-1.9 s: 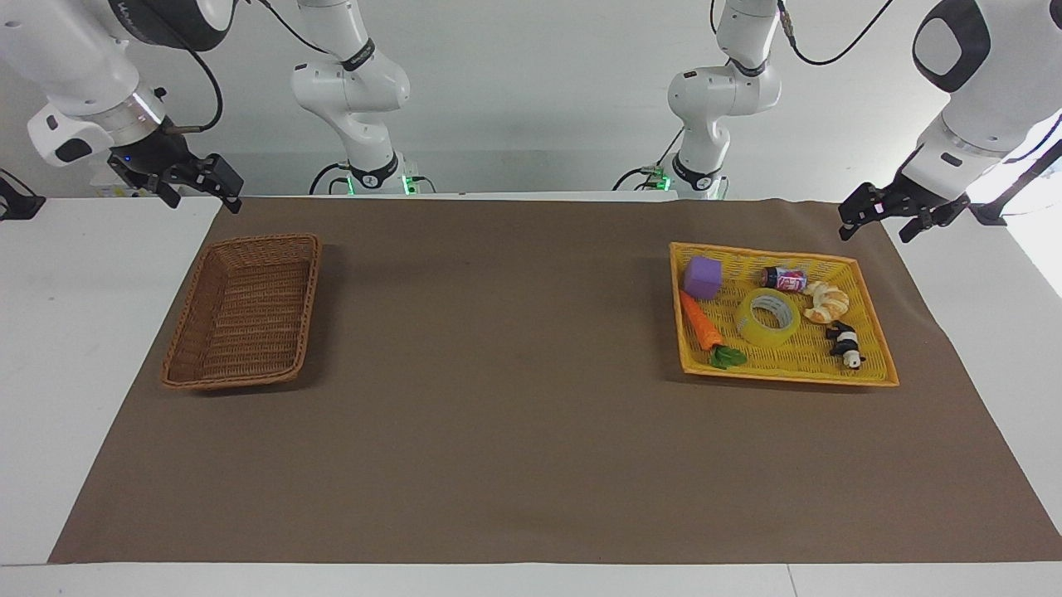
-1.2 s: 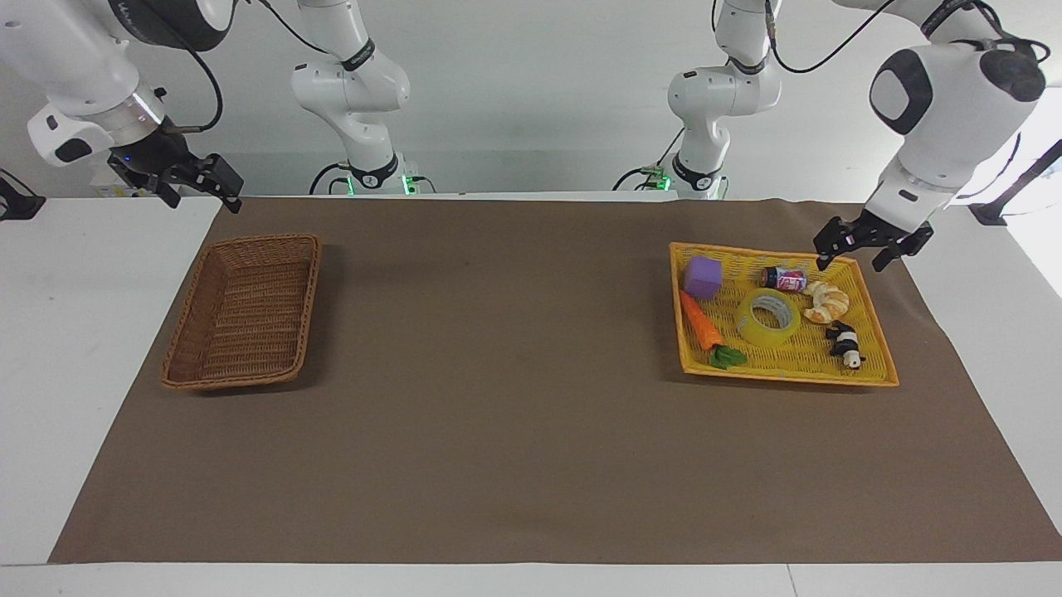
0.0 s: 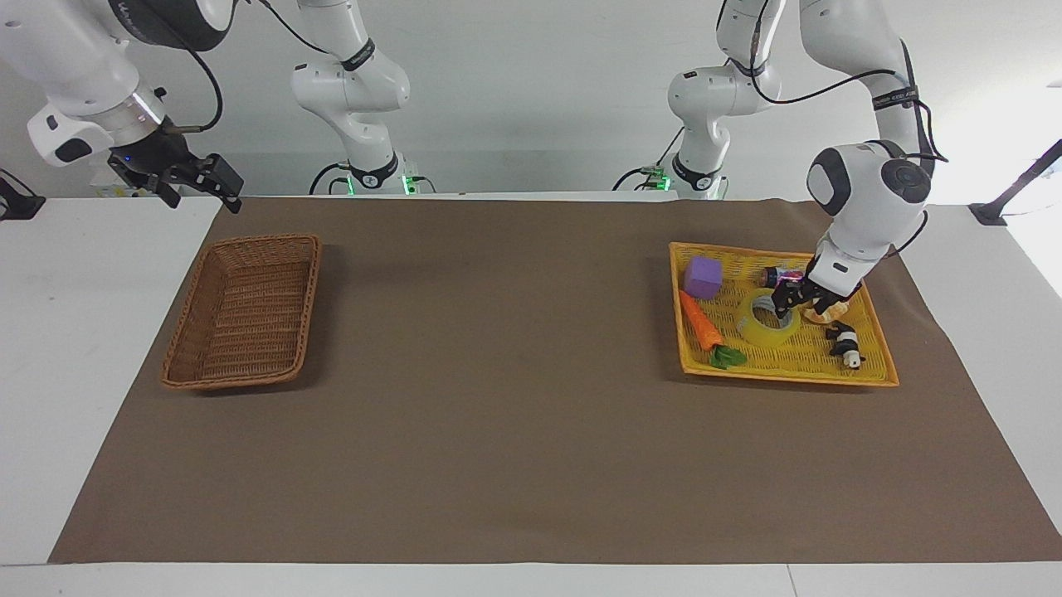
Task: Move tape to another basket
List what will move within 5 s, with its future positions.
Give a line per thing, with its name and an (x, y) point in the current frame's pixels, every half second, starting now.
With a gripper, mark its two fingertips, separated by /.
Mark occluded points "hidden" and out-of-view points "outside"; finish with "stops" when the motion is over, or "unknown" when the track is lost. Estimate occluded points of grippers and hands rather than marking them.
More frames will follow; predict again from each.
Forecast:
yellow tape roll: (767, 317) (767, 317) (767, 317) (767, 317) (765, 316) (749, 309) (650, 282) (628, 263) stops
robot's left gripper: (781, 316)/(817, 312) (782, 317)/(812, 314) (772, 317)/(801, 313) (770, 321)/(794, 318) (778, 323)/(788, 322) (761, 317)/(770, 316) (650, 283)/(661, 283) (643, 276)/(654, 277) stops
robot's right gripper: (178, 203)/(235, 208) (178, 203)/(235, 208) (178, 203)/(235, 208) (178, 203)/(235, 208) (178, 203)/(235, 208) (178, 203)/(235, 208) (177, 203)/(234, 208) (210, 215)/(258, 197) (357, 249)/(382, 215) (529, 277)/(552, 249) (573, 263)/(600, 236)

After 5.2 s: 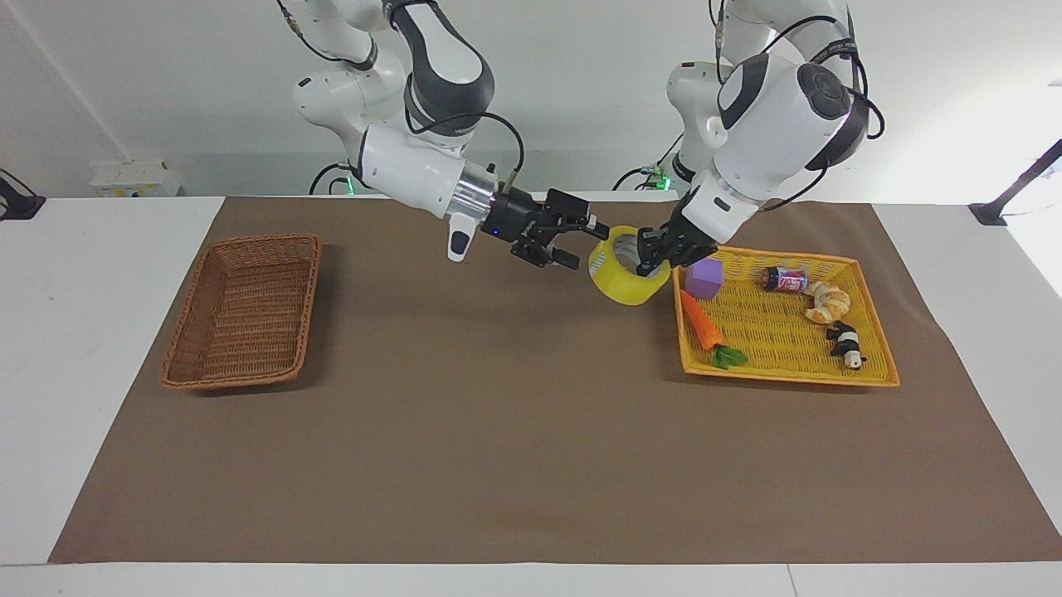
yellow tape roll: (629, 265) (631, 267) (632, 268) (632, 270) (634, 270) (631, 274) (610, 287) (484, 305) (319, 293) (259, 291) (257, 299)
robot's left gripper: (641, 276)/(652, 277) (642, 278)/(653, 279) (644, 281)/(654, 281) (644, 281)/(655, 282) (645, 282)/(655, 282) (640, 281)/(660, 281) (669, 259)/(714, 261) (786, 279)/(834, 272) (864, 276)/(912, 271) stops
robot's right gripper: (579, 263)/(607, 235) (582, 265)/(614, 236) (585, 274)/(617, 247) (592, 270)/(622, 245) (602, 269)/(621, 253) (601, 272)/(619, 256) (581, 284)/(600, 269) (448, 304)/(463, 289) (270, 291)/(282, 276) (239, 293)/(249, 279) (238, 296)/(251, 282)

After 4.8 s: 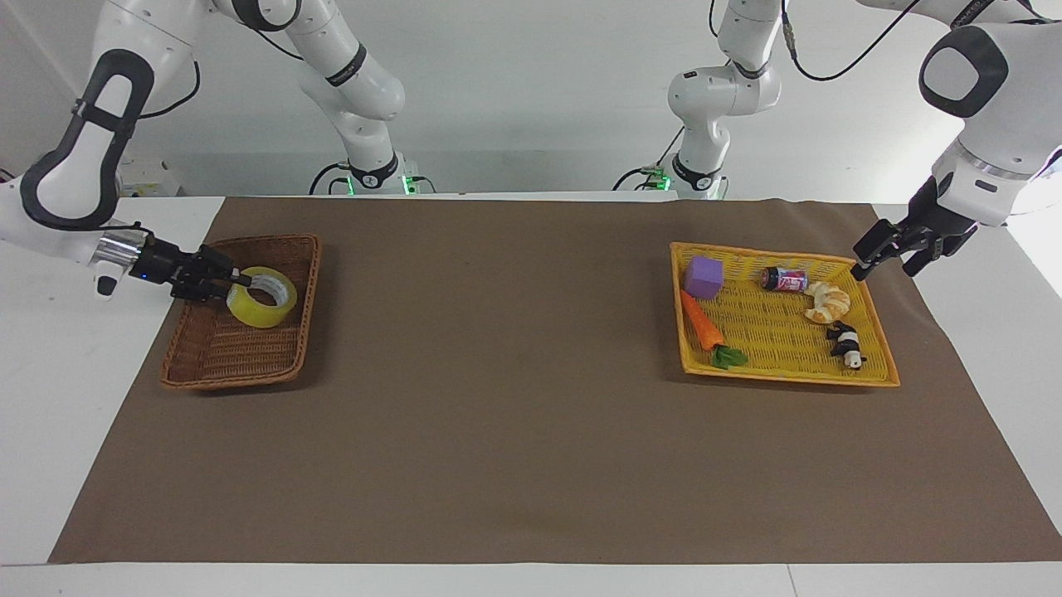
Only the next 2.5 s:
robot's left gripper: (859, 276)/(907, 271) (867, 273)/(920, 266) (853, 252)/(907, 247) (843, 235)/(898, 231) stops
robot's right gripper: (239, 296)/(250, 283) (211, 303)/(241, 278) (189, 271)/(239, 250) (175, 217)/(233, 214) (195, 216)/(255, 214) (193, 211)/(254, 211)

